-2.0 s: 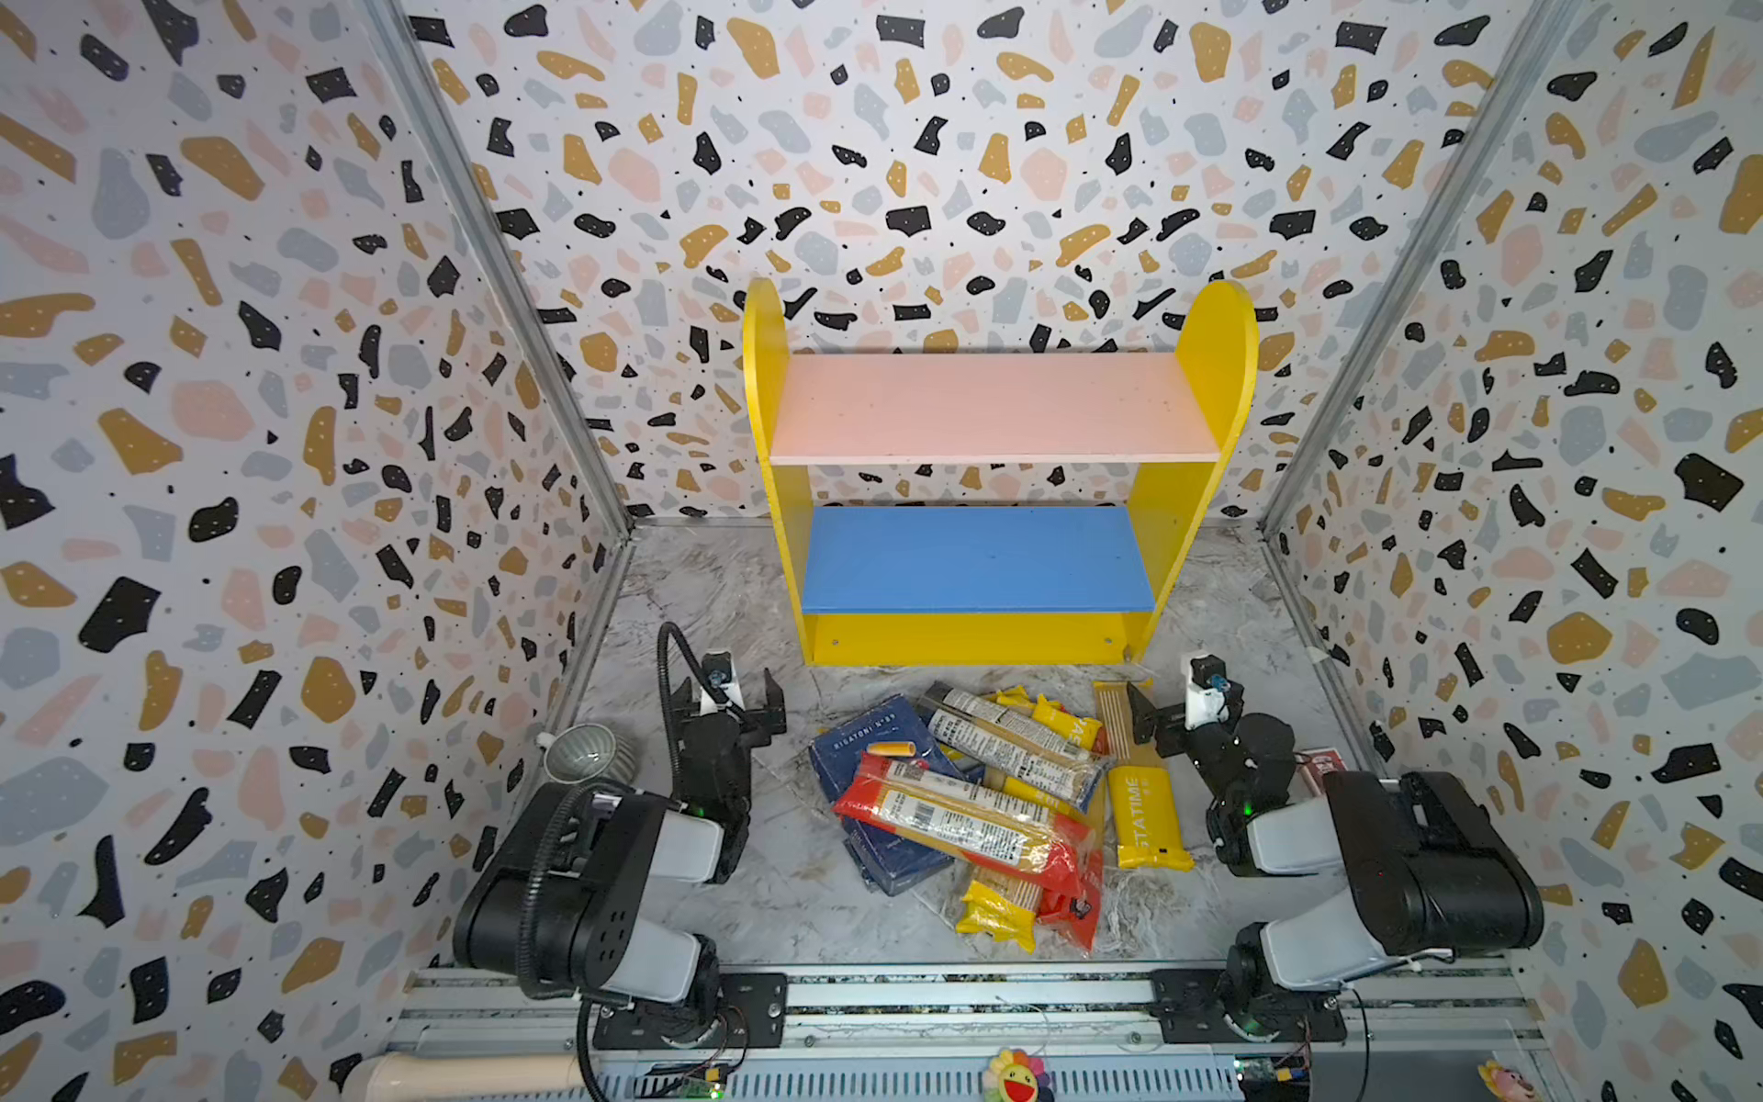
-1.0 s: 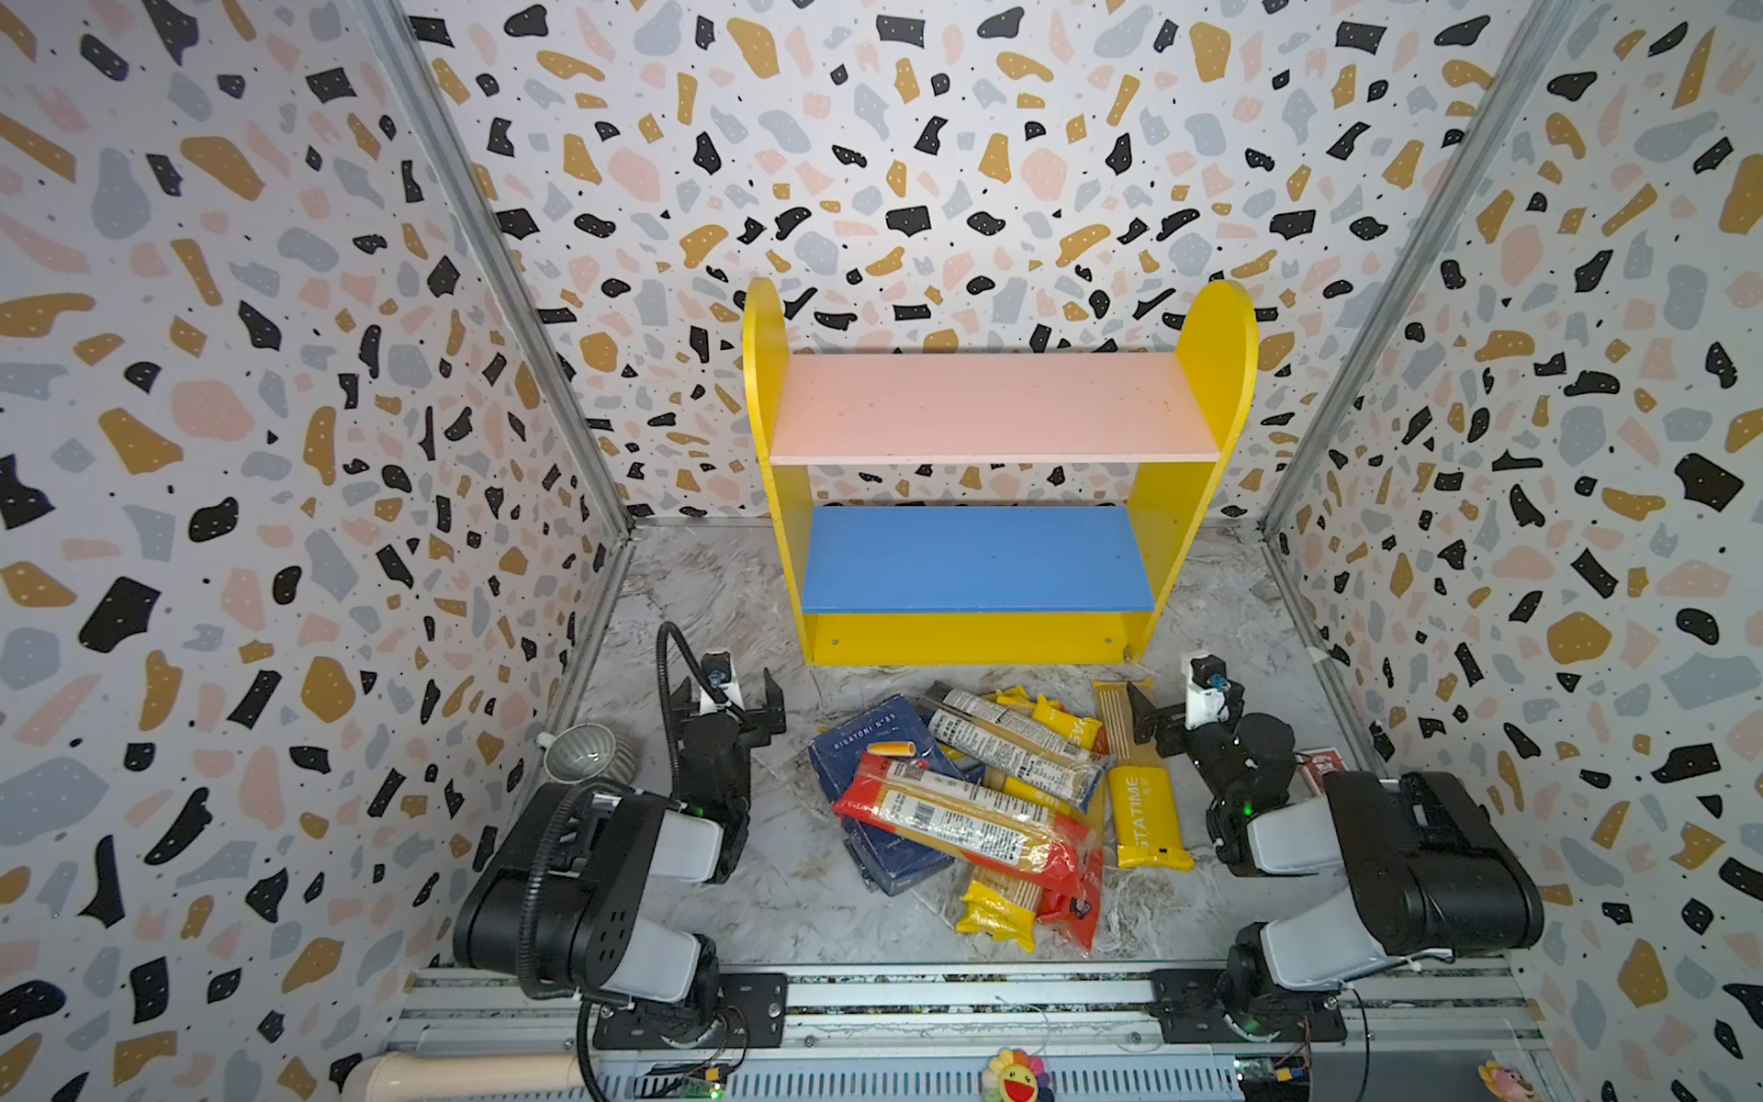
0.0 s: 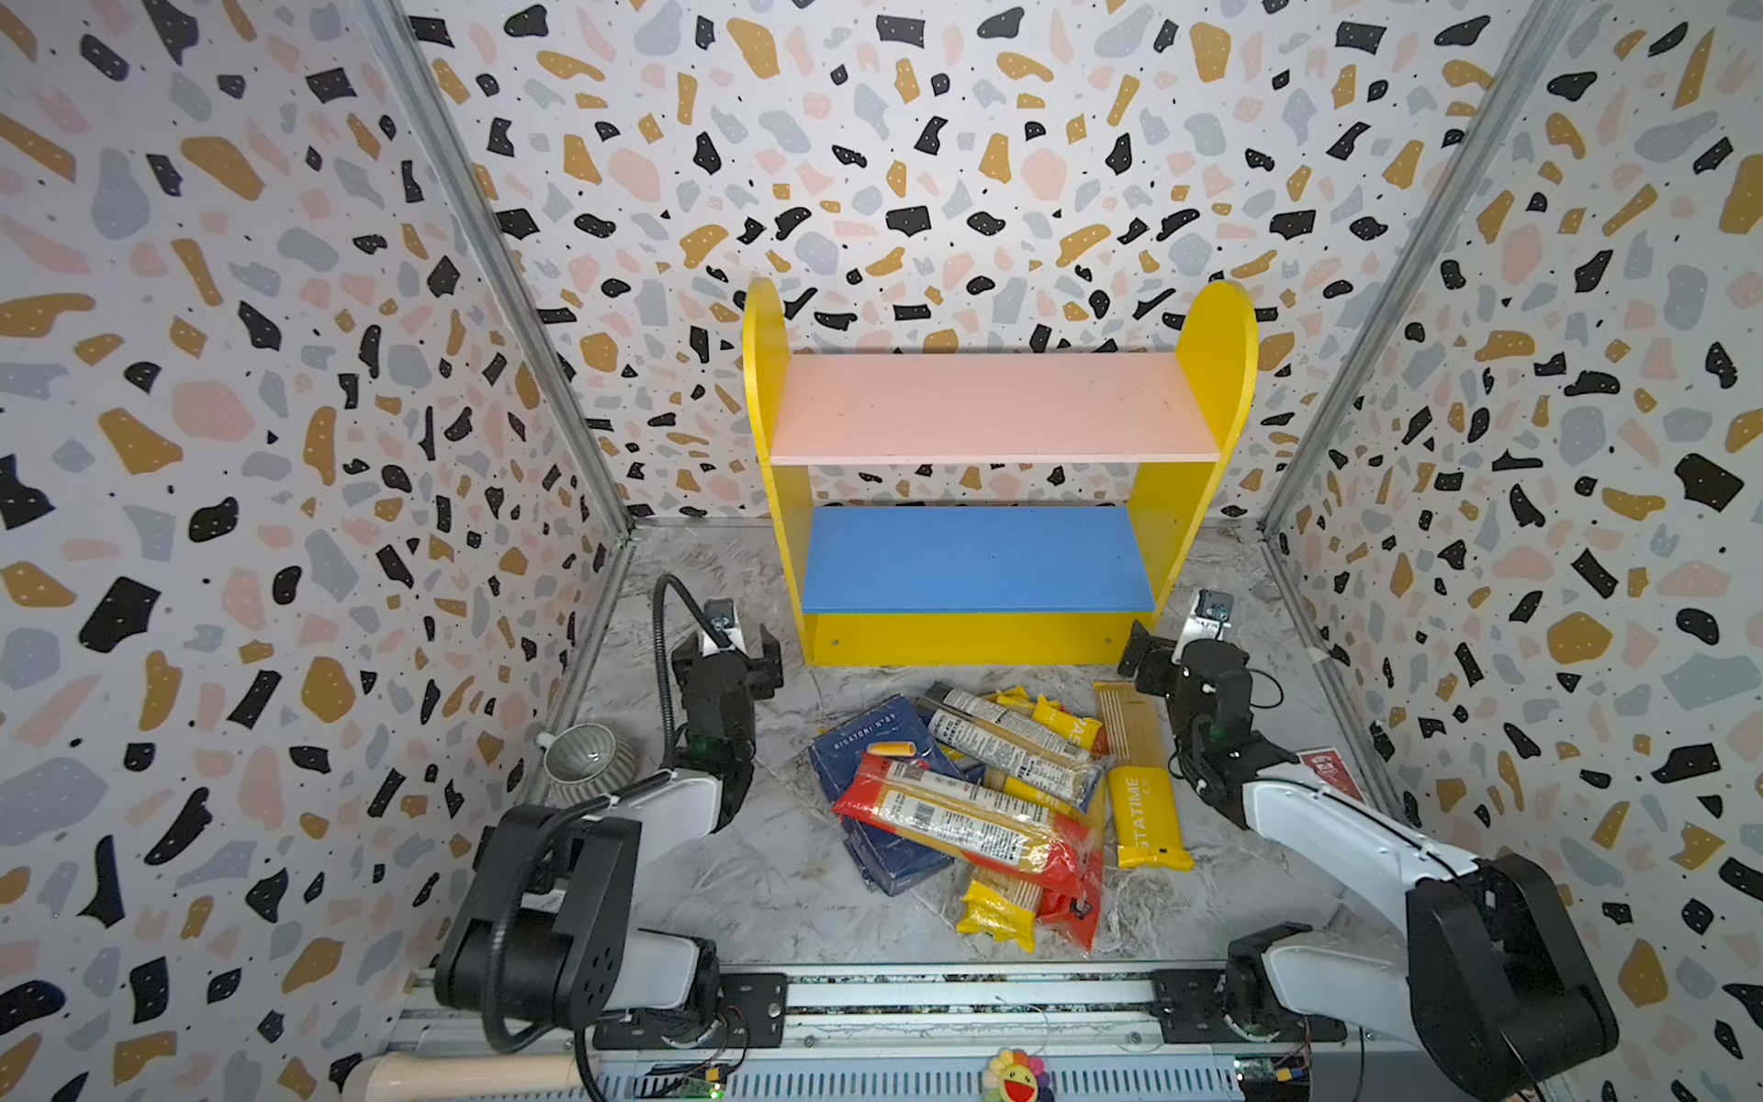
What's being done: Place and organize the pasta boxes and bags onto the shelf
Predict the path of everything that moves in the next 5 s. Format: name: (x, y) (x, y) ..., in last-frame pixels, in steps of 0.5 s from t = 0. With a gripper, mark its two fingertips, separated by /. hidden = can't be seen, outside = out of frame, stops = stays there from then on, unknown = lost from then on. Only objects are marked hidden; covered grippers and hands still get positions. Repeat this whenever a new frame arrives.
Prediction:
red spaghetti bag: (961, 821) (961, 821) (961, 821) (961, 821) (964, 815) (980, 787) (992, 749) (994, 663) (1021, 607) (1058, 572) (1091, 559)
robot's left gripper: (699, 638)/(762, 632) (783, 601)/(846, 601) (809, 661)/(865, 667) (790, 682)/(849, 691) (764, 684)/(826, 691) (761, 689)/(825, 697) (757, 685)/(822, 694) (753, 681)/(842, 694) (771, 667)/(860, 685) (776, 661)/(864, 682) (785, 661)/(872, 686)
robot's right gripper: (1141, 623)/(1212, 638) (1046, 680)/(1119, 675) (1003, 797)/(1068, 760) (985, 863)/(1042, 807) (986, 869)/(1029, 812) (1007, 842)/(1022, 824) (1009, 827)/(1026, 814) (991, 718)/(1010, 713) (1017, 640)/(1036, 641) (1045, 606)/(1065, 606) (1077, 600)/(1097, 600)

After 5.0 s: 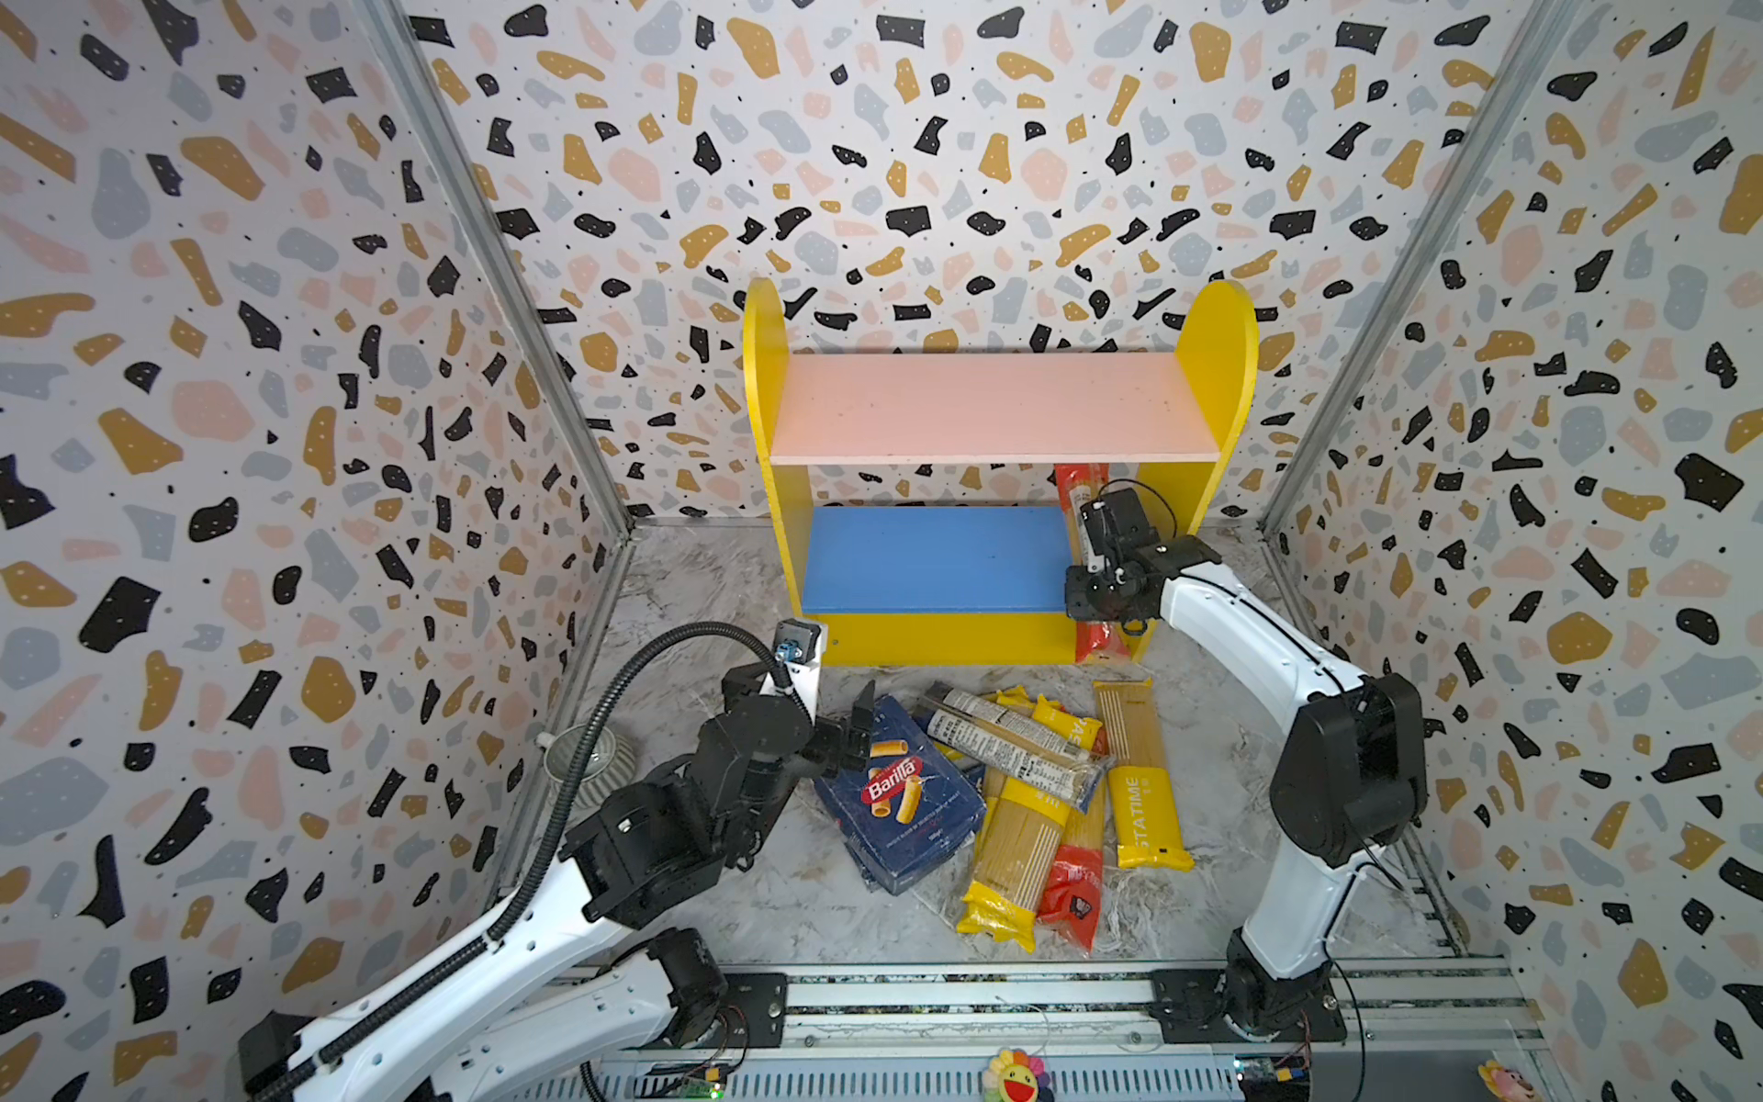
robot's left gripper: (785, 662)/(872, 686) (793, 654)/(880, 679) (792, 653)/(879, 678) (789, 653)/(877, 677) (791, 653)/(878, 677) (779, 664)/(867, 685) (768, 711)/(852, 723) (761, 715)/(845, 722) stops
robot's right gripper: (1077, 600)/(1097, 600) (1089, 569)/(1119, 570) (1081, 559)/(1123, 562) (1077, 578)/(1112, 580) (1085, 563)/(1112, 565) (1083, 580)/(1137, 583) (1052, 643)/(1110, 638) (1014, 733)/(1074, 709) (995, 770)/(1054, 737) (990, 791)/(1044, 755) (1001, 789)/(1031, 768)

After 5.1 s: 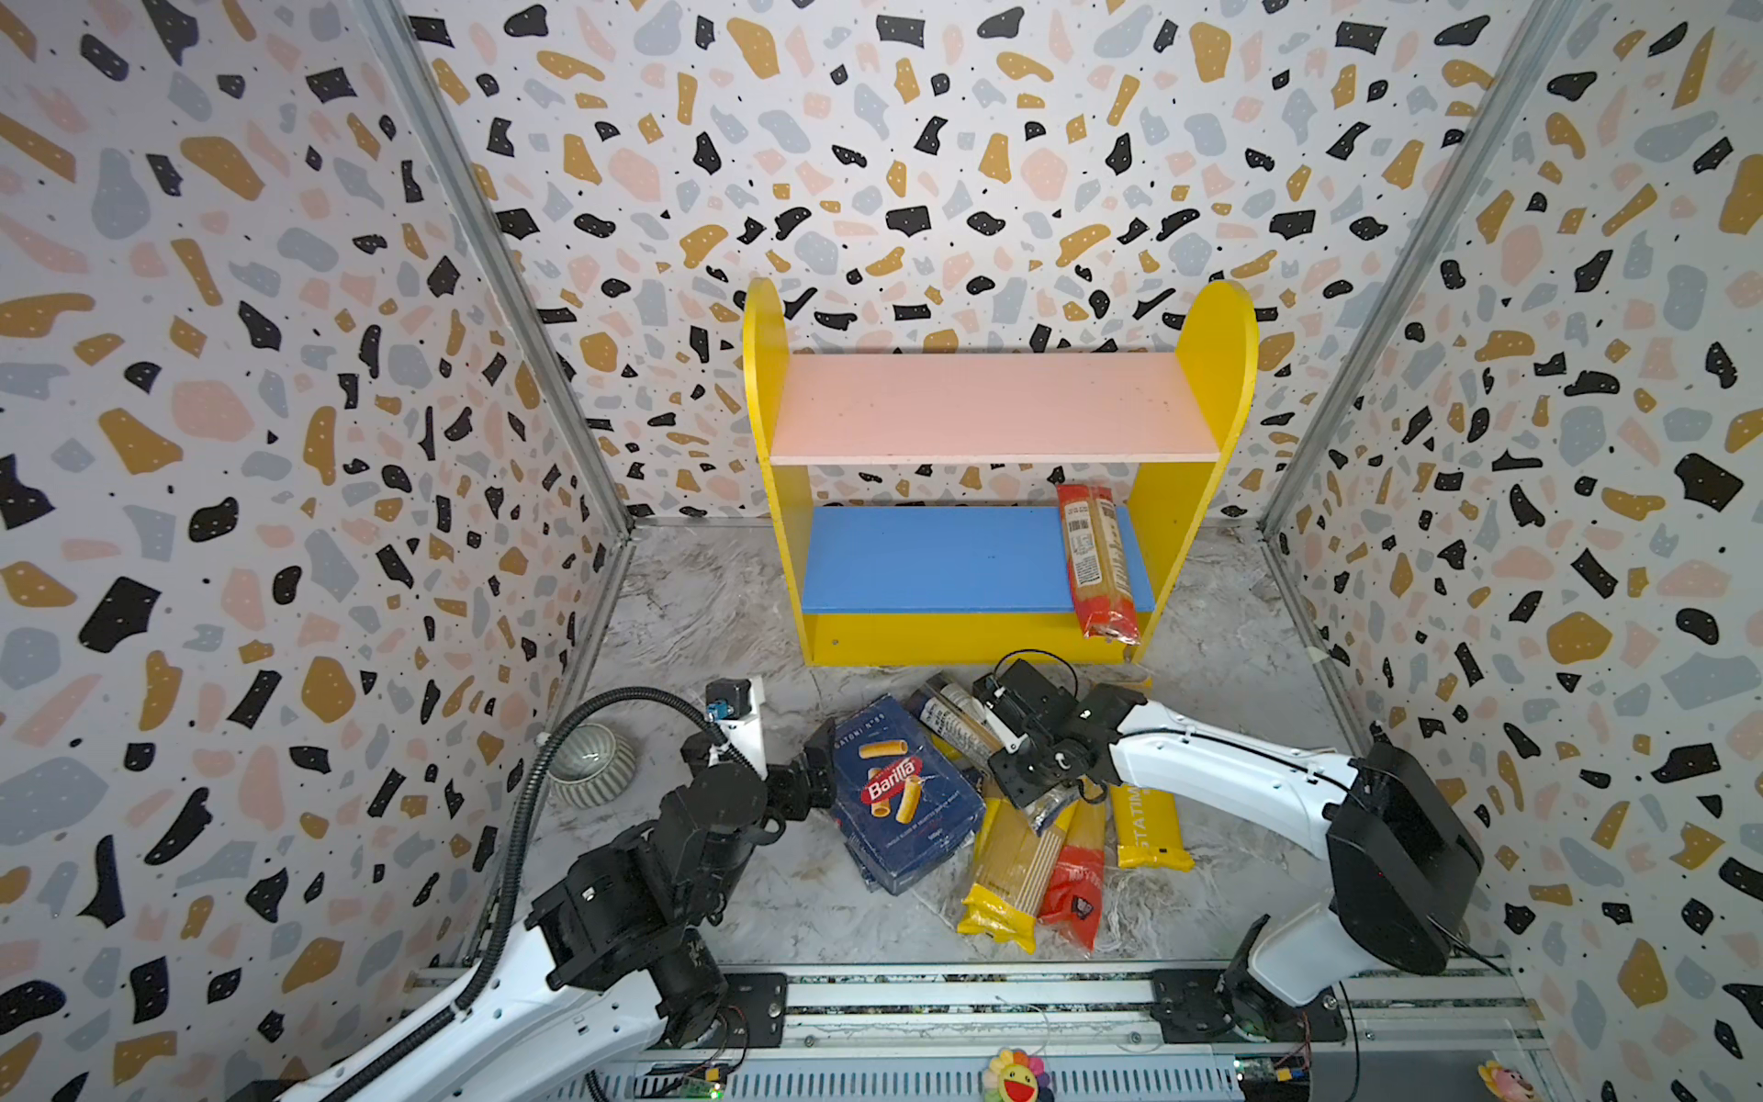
clear and navy spaghetti bag: (995, 749) (1011, 749) (1031, 733) (1038, 669) (1034, 608) (1042, 562) (1028, 546) stops
robot's left gripper: (750, 719)/(834, 723) (749, 719)/(833, 723) (749, 714)/(834, 719) (752, 702)/(839, 710) (755, 686)/(843, 697) (761, 682)/(849, 696) (766, 680)/(853, 695) (765, 680)/(853, 694) (752, 686)/(841, 688) (759, 727)/(837, 712) (770, 791)/(830, 767)
robot's right gripper: (1000, 787)/(1024, 770) (1011, 804)/(1029, 795) (1040, 773)/(1059, 768) (1036, 700)/(1056, 697) (1031, 642)/(1053, 640) (1034, 592)/(1055, 593) (1018, 570)/(1038, 571) (1012, 552)/(1061, 554) (996, 598)/(1051, 596) (967, 733)/(1018, 721) (941, 789)/(982, 776)

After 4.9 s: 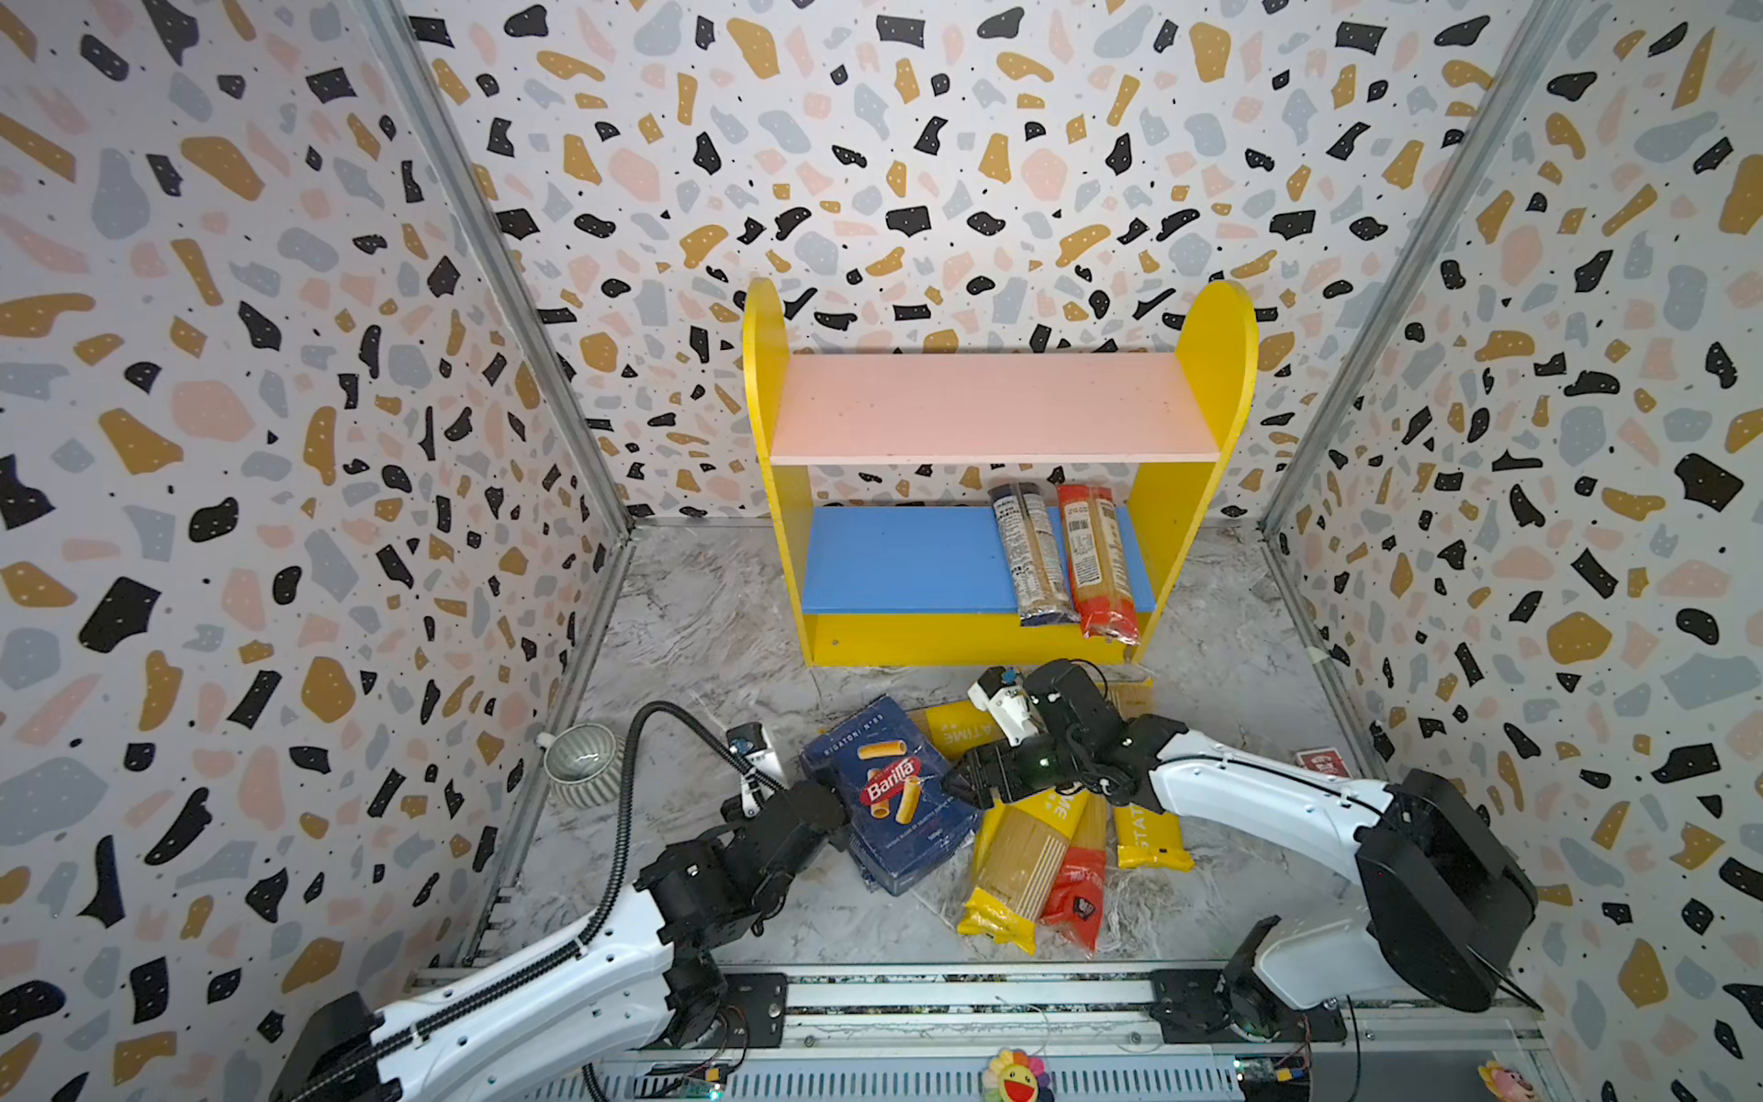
wide blue Barilla pasta box: (895, 791) (893, 789) (890, 788) (876, 786) (866, 783) (859, 781) (869, 772) (891, 760) (923, 716) (909, 628) (898, 573)
robot's left gripper: (771, 787)/(834, 765) (782, 796)/(823, 779) (789, 807)/(814, 796) (789, 811)/(811, 802) (792, 816)/(811, 809) (789, 819)/(809, 812) (776, 817)/(804, 807) (743, 802)/(816, 778) (747, 761)/(823, 740) (737, 739)/(816, 720) (725, 730)/(807, 713)
robot's right gripper: (942, 785)/(983, 772) (927, 804)/(967, 793) (915, 808)/(950, 800) (901, 820)/(931, 813) (885, 811)/(915, 810) (882, 811)/(900, 812) (889, 811)/(902, 814) (909, 799)/(921, 801) (945, 748)/(960, 751) (930, 659)/(946, 662) (909, 601)/(926, 607)

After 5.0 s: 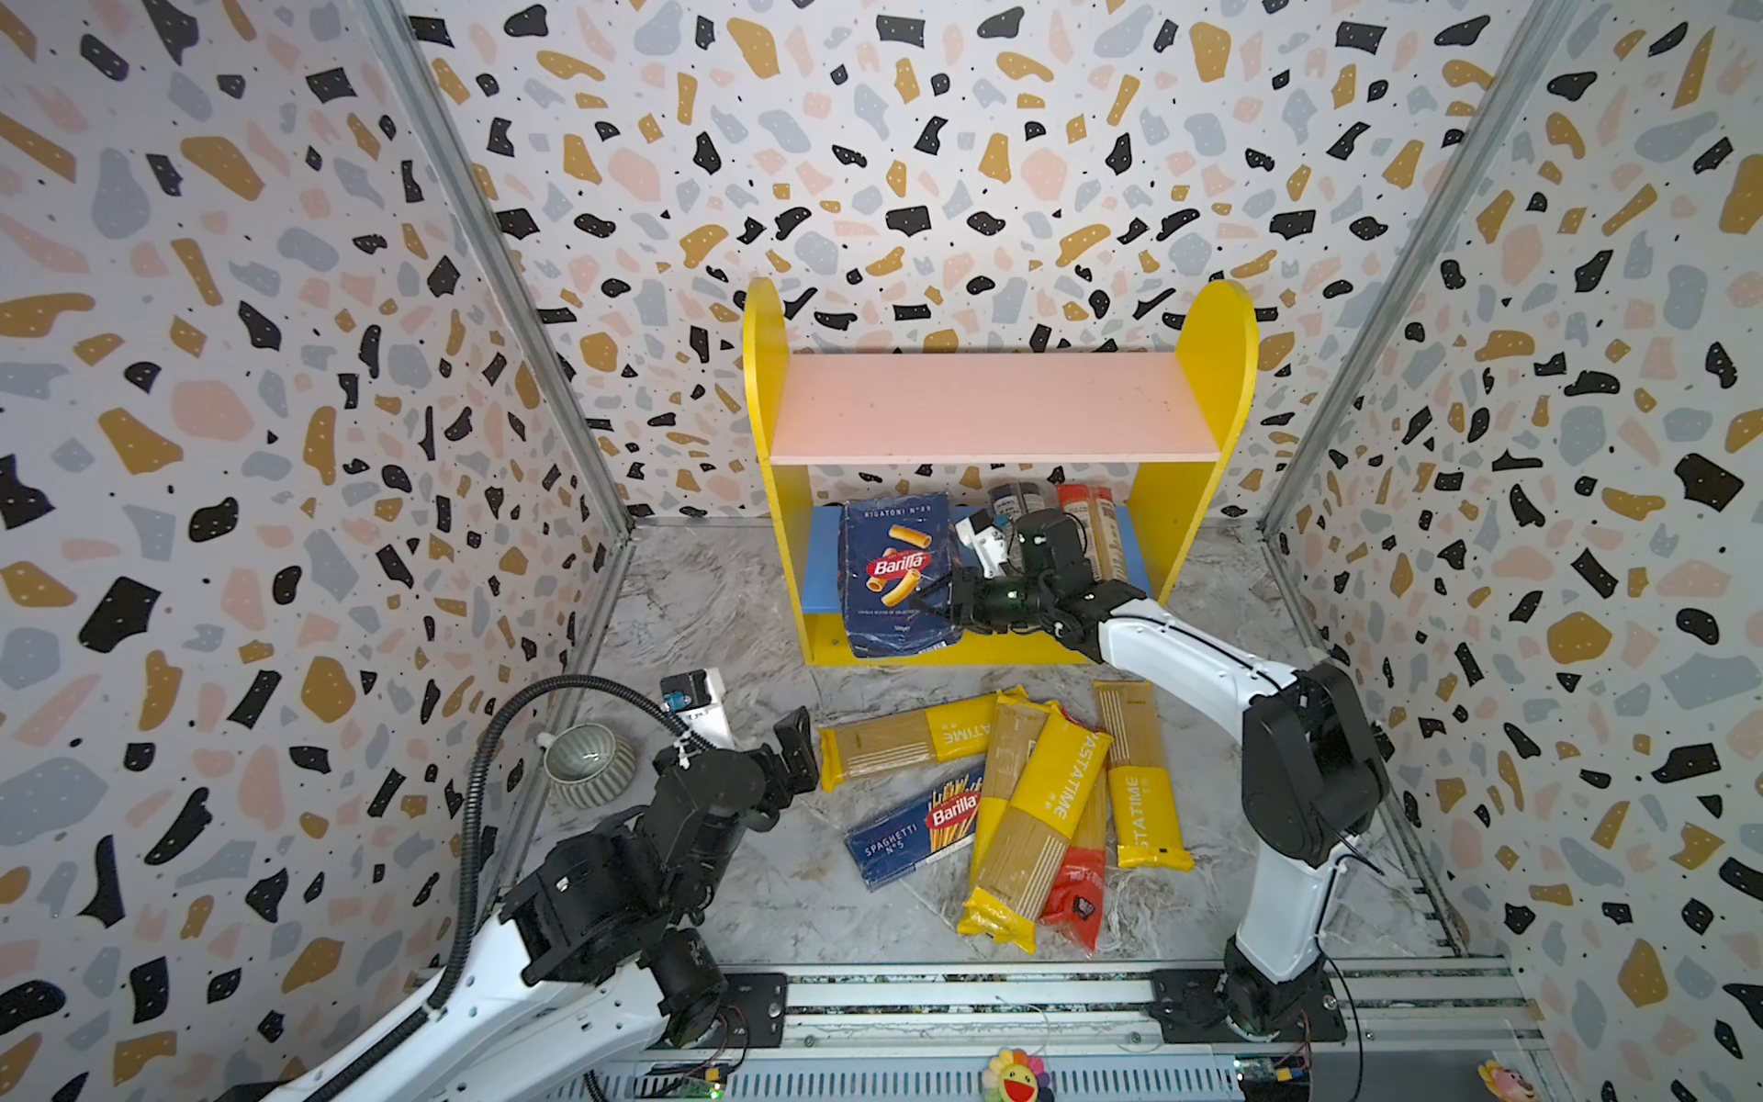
wide blue Barilla pasta box: (898, 573) (871, 537) stops
robot's left gripper: (725, 729)/(807, 713) (721, 726)/(805, 710) (714, 726)/(799, 710) (715, 727)/(800, 711) (760, 747)/(840, 738) (820, 770)/(894, 768) (874, 813)/(943, 839) (887, 817)/(951, 855) (907, 806)/(966, 850) (929, 811)/(967, 841) (910, 826)/(945, 849)
robot's right gripper: (909, 600)/(926, 607) (880, 560)/(897, 568) (866, 547)/(899, 560) (897, 546)/(932, 555) (945, 697)/(991, 694) (1018, 776)/(1071, 773) (1040, 801)/(1093, 801) (1035, 802)/(1088, 799) (1053, 793)/(1103, 790) stops

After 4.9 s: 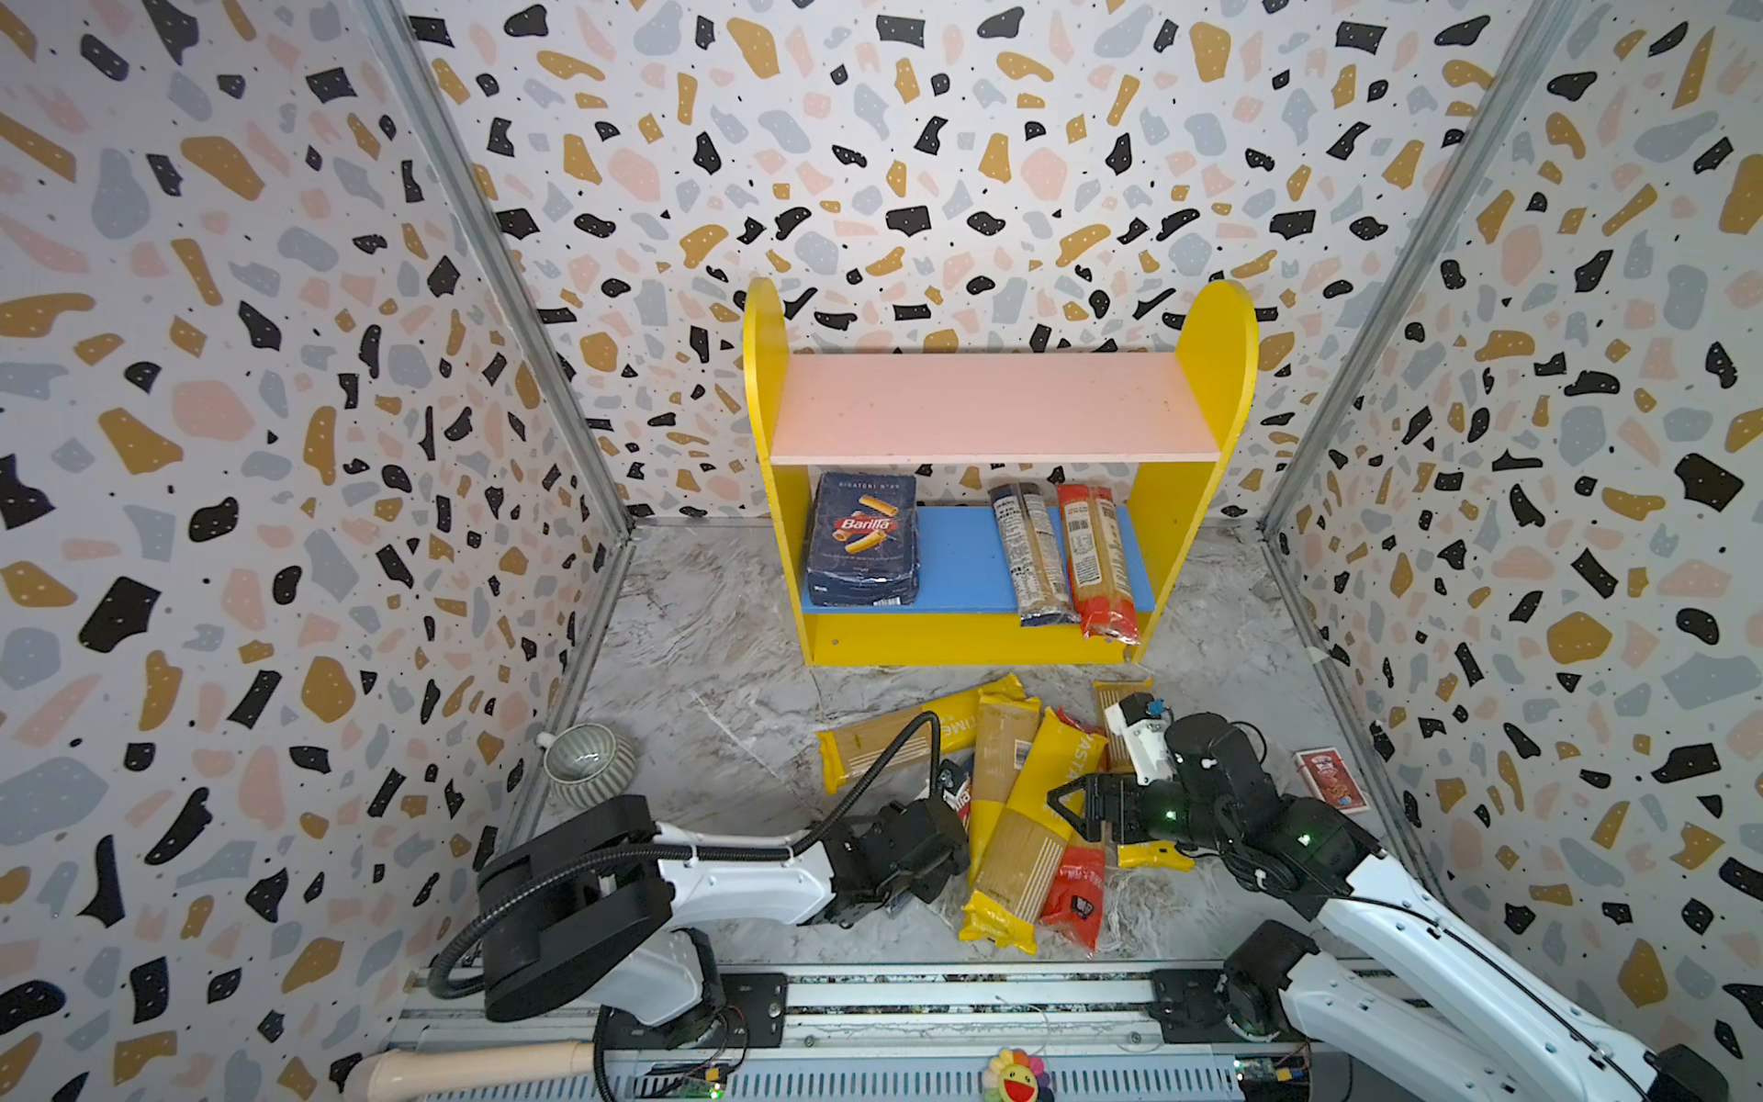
narrow blue Barilla spaghetti box: (948, 804) (937, 809) (898, 823) (881, 829) (883, 826) (897, 823) (912, 821) stops
robot's left gripper: (915, 822)/(952, 847) (889, 822)/(922, 839) (864, 806)/(893, 816) (881, 798)/(895, 802) (807, 832)/(845, 831) (837, 837)/(864, 833) (877, 828)/(900, 826) (809, 804)/(875, 793) (741, 787)/(810, 760) (717, 784)/(787, 754) (716, 784)/(787, 755)
robot's right gripper: (1049, 799)/(1099, 796) (1049, 799)/(1099, 795) (1046, 799)/(1095, 795) (1030, 809)/(1077, 801) (1015, 825)/(1064, 812) (1015, 825)/(1064, 812) (988, 892)/(1042, 865) (918, 914)/(984, 878) (880, 898)/(949, 872) (873, 887)/(941, 867) (868, 883)/(942, 868)

